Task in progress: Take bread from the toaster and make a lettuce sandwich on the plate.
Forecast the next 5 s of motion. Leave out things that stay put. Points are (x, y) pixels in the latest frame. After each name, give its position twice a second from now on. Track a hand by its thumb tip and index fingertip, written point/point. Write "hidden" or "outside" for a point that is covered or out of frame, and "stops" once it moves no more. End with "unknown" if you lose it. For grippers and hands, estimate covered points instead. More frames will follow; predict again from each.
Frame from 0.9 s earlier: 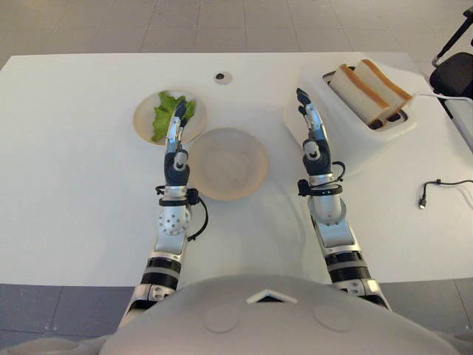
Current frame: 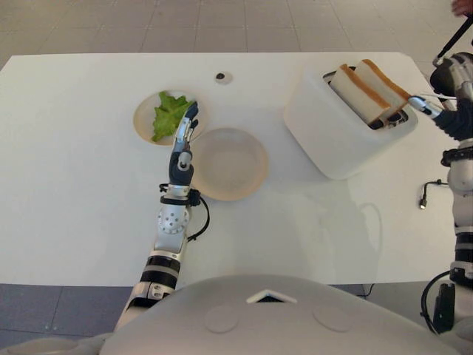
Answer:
white bread slice: (358, 97) (302, 119) (247, 142) (227, 157) (230, 164) (233, 165) (236, 166) (234, 169) (235, 172) stops
white bread slice: (379, 90) (376, 92) (374, 95) (371, 95) (371, 95) (371, 95) (372, 94) (370, 95) (374, 92) (310, 80) (262, 133)
green lettuce leaf: (171, 115) (170, 114) (170, 114) (170, 114) (181, 120) (208, 134) (234, 149) (236, 158) (235, 160) stops
round grey-beige plate: (227, 163) (227, 163) (226, 163) (229, 165) (232, 166) (234, 166) (236, 165) (233, 168) stops
left robot hand: (185, 160)/(196, 104) (183, 152)/(177, 102) (180, 145)/(159, 100) (186, 132)/(158, 98) (198, 129)/(175, 105) (213, 147)/(201, 126) (228, 165)/(228, 147) (241, 179)/(235, 143) (239, 181)/(233, 143) (201, 158)/(189, 99) (217, 179)/(212, 113)
right robot hand: (409, 100)/(450, 58) (340, 117)/(368, 86) (271, 135)/(285, 114) (252, 144)/(258, 112) (268, 143)/(273, 92) (283, 136)/(296, 73) (298, 129)/(319, 53) (372, 101)/(416, 28) (389, 99)/(411, 72) (340, 82)/(355, 59) (284, 120)/(292, 105)

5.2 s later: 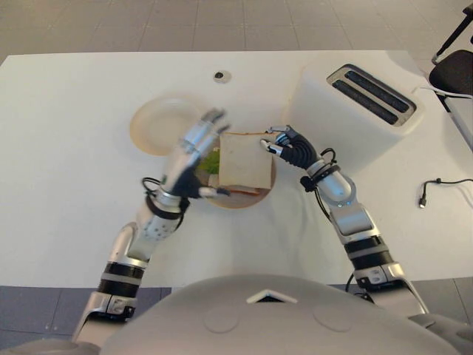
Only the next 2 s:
white bread slice: (235, 173) (225, 169) (216, 166) (222, 153) (235, 131)
white bread slice: (246, 160) (234, 158) (223, 156) (228, 142) (242, 121)
green lettuce leaf: (231, 161) (220, 156) (210, 150) (216, 136) (231, 116)
round grey-beige plate: (234, 172) (224, 169) (214, 166) (221, 152) (236, 130)
round cream plate: (169, 126) (165, 123) (161, 120) stops
left robot hand: (229, 193)/(228, 126) (215, 181)/(214, 134) (202, 168)/(200, 142) (205, 183)/(207, 168) (223, 167)/(226, 153)
right robot hand: (262, 141)/(268, 131) (259, 158)/(259, 144) (256, 174)/(251, 157) (239, 197)/(233, 181) (238, 183)/(234, 170)

